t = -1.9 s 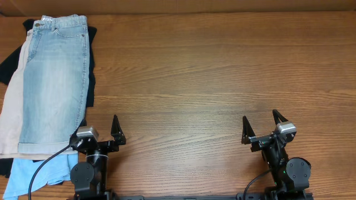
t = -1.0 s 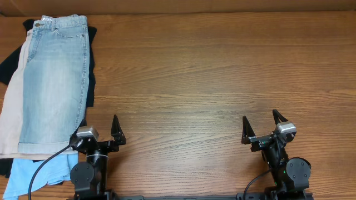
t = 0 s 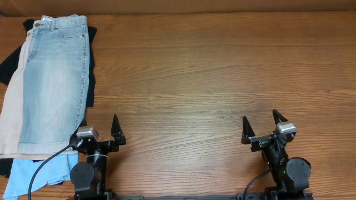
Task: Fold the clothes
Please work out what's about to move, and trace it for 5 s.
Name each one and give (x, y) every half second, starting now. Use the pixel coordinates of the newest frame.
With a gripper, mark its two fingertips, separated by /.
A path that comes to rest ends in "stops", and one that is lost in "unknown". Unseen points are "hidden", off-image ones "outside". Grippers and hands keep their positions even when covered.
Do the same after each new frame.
robot's left gripper: (86, 120)/(115, 116) (86, 120)/(115, 116) (86, 120)/(115, 116) (86, 120)/(115, 116) (86, 120)/(115, 116) (86, 120)/(115, 116) (98, 113)/(127, 117) (83, 97)/(117, 99) (74, 66)/(107, 65) (80, 63)/(109, 63) (77, 74)/(97, 76)
robot's right gripper: (244, 117)/(272, 111) (244, 117)/(272, 111) (244, 117)/(272, 111) (244, 117)/(272, 111) (244, 117)/(272, 111) (245, 116)/(273, 110) (249, 114)/(279, 105) (256, 108)/(288, 95) (237, 65)/(264, 58) (220, 78)/(240, 79) (220, 80)/(235, 82)

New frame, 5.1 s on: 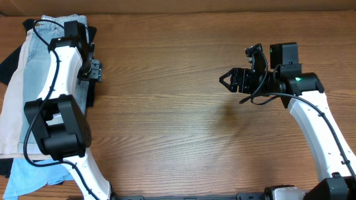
light blue denim shorts: (55, 86) (55, 86) (55, 86) (54, 86) (54, 86) (64, 89) (124, 90) (174, 90) (177, 91) stops
robot's left gripper: (76, 78)/(96, 80) (75, 83)/(86, 83) (80, 85)/(90, 84) (86, 89)/(86, 89) (82, 85)/(83, 85) (87, 64)/(87, 64) (170, 51)/(170, 51) (242, 80)/(251, 88) (199, 42)/(221, 50) (161, 31)/(184, 36) (148, 29)/(173, 37)
robot's right gripper: (220, 80)/(235, 82) (221, 80)/(234, 82) (221, 80)/(235, 82) (222, 80)/(236, 81) (222, 79)/(236, 81) (223, 79)/(236, 81) (269, 67)/(282, 73) (310, 75)/(324, 88) (301, 78)/(316, 89) (247, 97)/(263, 107) (238, 123)/(252, 136)

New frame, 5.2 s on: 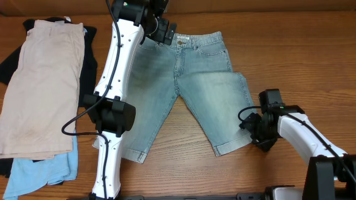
light blue denim shorts: (177, 91) (177, 91) (177, 91) (177, 91) (178, 93) (180, 96) (181, 97) (181, 97) (175, 96) (161, 94) (156, 92)
robot's left gripper: (146, 28)/(171, 37) (145, 36)/(169, 44) (145, 39)/(169, 47) (144, 38)/(168, 46) (143, 38)/(168, 46) (143, 38)/(168, 46) (154, 29)/(177, 39) (178, 43)/(195, 59) (168, 59)/(186, 72) (134, 62)/(156, 61) (135, 38)/(159, 36)
robot's right gripper: (243, 130)/(257, 144) (247, 138)/(259, 151) (242, 109)/(254, 118) (241, 119)/(254, 128) (243, 126)/(255, 138) (248, 149)/(259, 164) (252, 115)/(268, 128) (255, 107)/(271, 118) (250, 102)/(267, 114) (241, 106)/(257, 117) (235, 120)/(247, 127)

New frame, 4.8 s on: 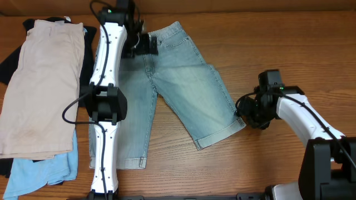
light blue denim shorts: (156, 92) (156, 92) (173, 93) (173, 93) (173, 93) (174, 94) (193, 99) (222, 104) (222, 104) (222, 104) (197, 103)
robot's left gripper: (135, 55)/(158, 52) (135, 35)/(158, 32) (128, 33)/(153, 33) (128, 30)/(152, 33) (128, 29)/(152, 33) (128, 29)/(152, 33) (129, 35)/(153, 38) (133, 54)/(155, 56) (143, 64)/(158, 67) (150, 71)/(157, 74) (134, 76)/(135, 76)
robot's right gripper: (235, 115)/(249, 123) (240, 124)/(240, 124) (272, 106)/(275, 110) (292, 75)/(300, 86) (223, 93)/(238, 98) (211, 110)/(228, 113) (236, 106)/(252, 115) (273, 93)/(288, 109) (273, 73)/(290, 90) (270, 72)/(288, 88) (260, 71)/(279, 85)

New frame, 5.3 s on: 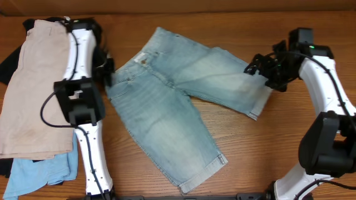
light blue denim shorts: (182, 102) (180, 102) (180, 102) (180, 102) (180, 102) (180, 102) (180, 102) (198, 97) (205, 95) (209, 94) (209, 94)
robot's left gripper: (106, 86)/(111, 85) (104, 85)/(121, 81) (78, 45)/(108, 40) (67, 36)/(101, 33) (67, 36)/(101, 33) (67, 36)/(101, 33) (70, 35)/(104, 33) (71, 35)/(105, 32) (70, 33)/(104, 31) (71, 45)/(105, 41) (70, 80)/(103, 68)
robot's right gripper: (244, 72)/(264, 84) (241, 71)/(263, 83) (232, 88)/(259, 97) (208, 128)/(227, 126) (207, 147)/(225, 147) (211, 155)/(222, 156) (218, 154)/(218, 154) (251, 131)/(251, 131) (269, 98)/(277, 107) (286, 86)/(306, 107) (287, 112)/(309, 135)

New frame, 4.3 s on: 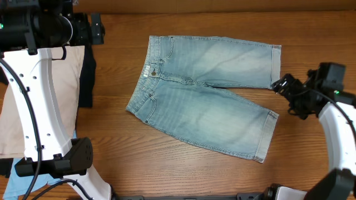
light blue denim shorts: (209, 94) (209, 94) (209, 94) (209, 94) (209, 94) (209, 94) (209, 94) (209, 94) (208, 94) (205, 92) (199, 87)
robot's left gripper: (70, 34)/(105, 32) (59, 58)/(96, 50) (95, 92)/(121, 80) (125, 113)/(141, 101) (125, 109)/(136, 100) (134, 108)/(135, 107) (134, 107)/(135, 107) (135, 107)/(135, 107) (135, 107)/(135, 107) (127, 105)/(127, 105) (119, 85)/(119, 84)
robot's right gripper: (273, 85)/(291, 104) (292, 109)/(315, 133) (283, 116)/(301, 137) (278, 122)/(291, 141) (274, 126)/(285, 142) (271, 134)/(281, 150) (254, 151)/(261, 164) (252, 151)/(258, 164) (252, 155)/(252, 157) (255, 142)/(256, 142) (275, 100)/(275, 101)

